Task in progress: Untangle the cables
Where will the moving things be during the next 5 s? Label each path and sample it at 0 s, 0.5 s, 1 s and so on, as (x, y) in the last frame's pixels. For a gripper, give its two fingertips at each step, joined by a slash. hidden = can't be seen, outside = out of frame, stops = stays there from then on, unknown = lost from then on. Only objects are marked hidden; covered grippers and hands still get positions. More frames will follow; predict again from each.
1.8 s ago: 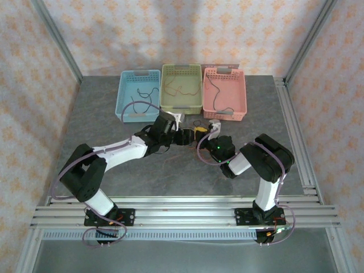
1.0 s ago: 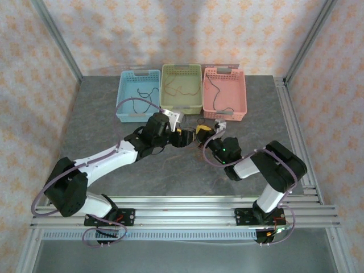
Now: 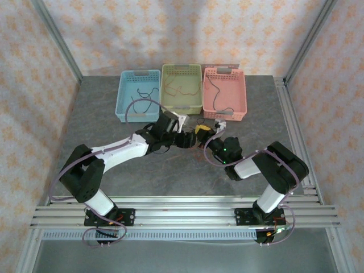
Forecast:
robot's left gripper: (186, 137)/(195, 139) (185, 133)/(195, 135) (185, 135)/(191, 137) (185, 133)/(191, 135) (178, 142)/(187, 142) (184, 140)/(192, 140) (189, 137)/(196, 136) (193, 138)/(197, 138) (187, 138)/(189, 138) (168, 133)/(171, 132) (188, 138)/(196, 139)
robot's right gripper: (197, 126)/(197, 126) (199, 125)/(199, 125) (199, 126)/(199, 126) (199, 126)/(199, 126) (199, 129)/(199, 129) (199, 130)/(199, 130) (199, 128)/(199, 128) (199, 128)/(199, 128) (204, 126)/(204, 126) (207, 126)/(207, 126) (209, 126)/(209, 126)

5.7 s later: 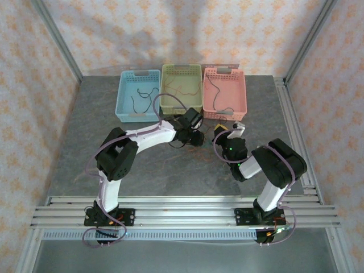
black cable: (205, 131) (206, 130) (205, 131) (200, 132) (195, 130) (199, 134) (202, 138) (198, 139) (199, 136) (203, 132) (203, 135)
robot's left gripper: (193, 140)/(200, 141) (197, 141)/(203, 142) (194, 143)/(195, 144) (179, 141)/(179, 141) (173, 131)/(173, 131) (158, 128)/(158, 128) (153, 129)/(153, 129) (166, 139)/(172, 139) (173, 148)/(181, 148) (181, 146)/(193, 150) (191, 142)/(203, 149)
robot's right gripper: (219, 125)/(219, 125) (219, 125)/(219, 125) (219, 125)/(219, 125) (219, 125)/(219, 125) (212, 125)/(212, 125) (206, 124)/(206, 124) (209, 123)/(209, 123) (199, 123)/(199, 123) (203, 123)/(203, 123) (204, 118)/(204, 118) (204, 121)/(204, 121)

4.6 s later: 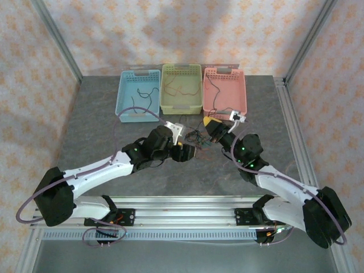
black cable: (204, 131) (203, 136) (202, 139) (198, 141) (191, 137) (189, 136) (189, 134) (189, 131) (188, 126) (186, 122) (177, 113)
robot's left gripper: (182, 144)/(194, 149) (192, 141)/(205, 149) (200, 137)/(204, 140) (198, 135)/(198, 135) (187, 131)/(187, 131) (184, 131)/(185, 131) (187, 125)/(187, 125) (189, 126)/(189, 126) (190, 127)/(190, 127) (189, 120)/(189, 120) (171, 94)/(171, 94)
robot's right gripper: (206, 118)/(206, 118) (204, 121)/(204, 121) (203, 123)/(203, 123) (206, 123)/(212, 123) (201, 144)/(207, 140) (189, 152)/(194, 147) (185, 150)/(189, 146) (182, 152)/(184, 150) (182, 152)/(183, 150) (183, 151)/(183, 151) (187, 153)/(187, 153)

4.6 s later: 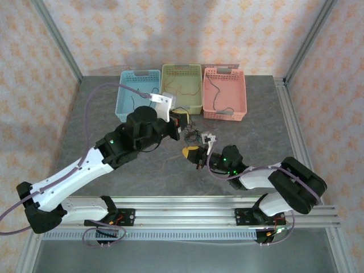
black cable: (186, 121) (175, 111) (162, 92) (151, 82) (144, 85) (142, 94) (145, 100) stops
robot's left gripper: (188, 113)/(188, 114) (166, 90)/(166, 90) (150, 74)/(150, 74) (145, 59)/(145, 59) (141, 57)/(141, 57) (137, 76)/(142, 75) (124, 110)/(140, 103) (131, 133)/(146, 126) (134, 133)/(148, 127) stops
robot's right gripper: (184, 150)/(184, 150) (187, 153)/(187, 153) (188, 153)/(188, 153) (188, 154)/(193, 149) (189, 154)/(194, 150) (189, 154)/(194, 150) (204, 134)/(211, 133) (205, 133)/(211, 135) (206, 137)/(212, 138) (207, 139)/(211, 140) (209, 141)/(209, 141)

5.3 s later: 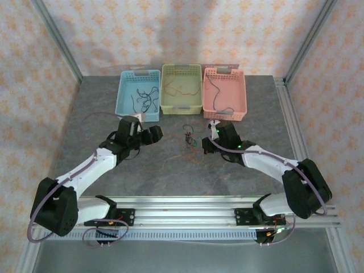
black cable: (189, 135) (185, 138) (182, 141) (176, 142) (169, 143) (163, 144) (157, 145) (167, 162) (178, 162) (179, 163) (188, 149)
green cable: (196, 142) (193, 143) (190, 145) (187, 143) (183, 141) (180, 138) (178, 142) (188, 156) (199, 156) (199, 155) (203, 144)
orange cable: (189, 149) (188, 151) (186, 153) (182, 152) (178, 150) (175, 147) (170, 151) (181, 159) (192, 161) (196, 161) (186, 149)
robot's left gripper: (148, 135)/(160, 131) (171, 132)/(183, 133) (181, 127)/(193, 131) (186, 136)/(191, 138) (184, 136)/(184, 136) (161, 122)/(161, 122) (151, 125)/(156, 123) (142, 127)/(157, 122) (164, 136)/(180, 138) (173, 144)/(187, 148) (171, 143)/(171, 143)
robot's right gripper: (203, 142)/(203, 142) (197, 144)/(197, 144) (196, 143)/(196, 143) (196, 144)/(196, 144) (197, 144)/(197, 144) (195, 139)/(195, 139) (195, 140)/(195, 140) (211, 147)/(211, 147) (222, 142)/(222, 142) (223, 141)/(223, 141) (226, 140)/(226, 140)

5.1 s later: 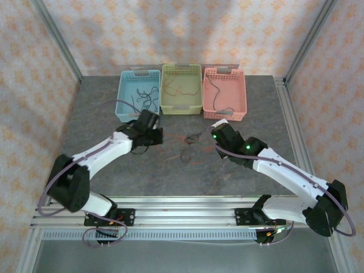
black cable: (191, 145) (158, 146) (131, 150) (136, 149) (138, 147) (174, 156) (193, 161) (185, 161) (182, 157) (186, 149) (191, 140)
green cable: (204, 142) (192, 143) (216, 136) (221, 91) (219, 91) (219, 93) stops
orange cable: (183, 146) (159, 143) (138, 142) (138, 143) (138, 143) (167, 150) (185, 154) (184, 155) (184, 153) (184, 147) (185, 142)
robot's left gripper: (159, 138)/(159, 138) (131, 130)/(131, 130) (130, 135)/(130, 135) (138, 137)/(138, 137) (140, 137)/(140, 137) (170, 136)/(170, 136) (162, 143)/(162, 143) stops
robot's right gripper: (227, 140)/(227, 140) (236, 139)/(236, 139) (243, 127)/(243, 127) (245, 91)/(245, 91) (227, 81)/(236, 85) (203, 114)/(210, 113) (203, 120)/(210, 118) (188, 147)/(193, 141) (179, 151)/(184, 142) (181, 146)/(181, 146) (198, 129)/(198, 129)

